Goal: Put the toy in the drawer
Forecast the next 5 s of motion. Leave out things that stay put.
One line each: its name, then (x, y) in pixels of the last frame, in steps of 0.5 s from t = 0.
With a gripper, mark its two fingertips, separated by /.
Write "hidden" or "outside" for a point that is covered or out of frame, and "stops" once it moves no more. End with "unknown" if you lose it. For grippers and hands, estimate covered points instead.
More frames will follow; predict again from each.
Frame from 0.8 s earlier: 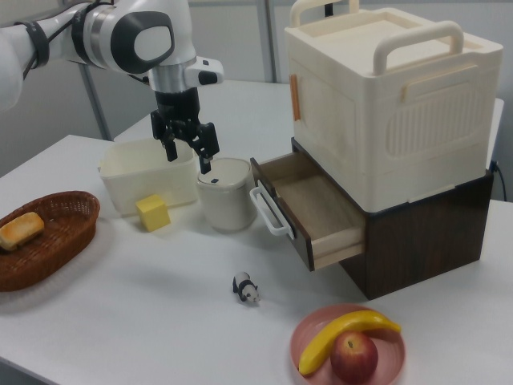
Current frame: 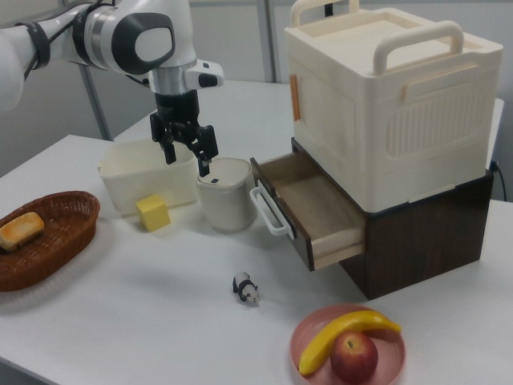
panda toy: (246, 289) (246, 289) (246, 289) (246, 286) (245, 277) (245, 268) (228, 208) (241, 188) (274, 199) (305, 210) (308, 208)
gripper: (206, 176)/(175, 165) (212, 180)/(178, 174) (236, 213)/(195, 218) (246, 248)/(207, 260) (256, 274)/(221, 287) (251, 276)/(237, 281) (228, 201)/(213, 206) (263, 162)/(249, 167) (306, 177)/(292, 181) (320, 187)/(290, 193) (284, 159)/(245, 162)

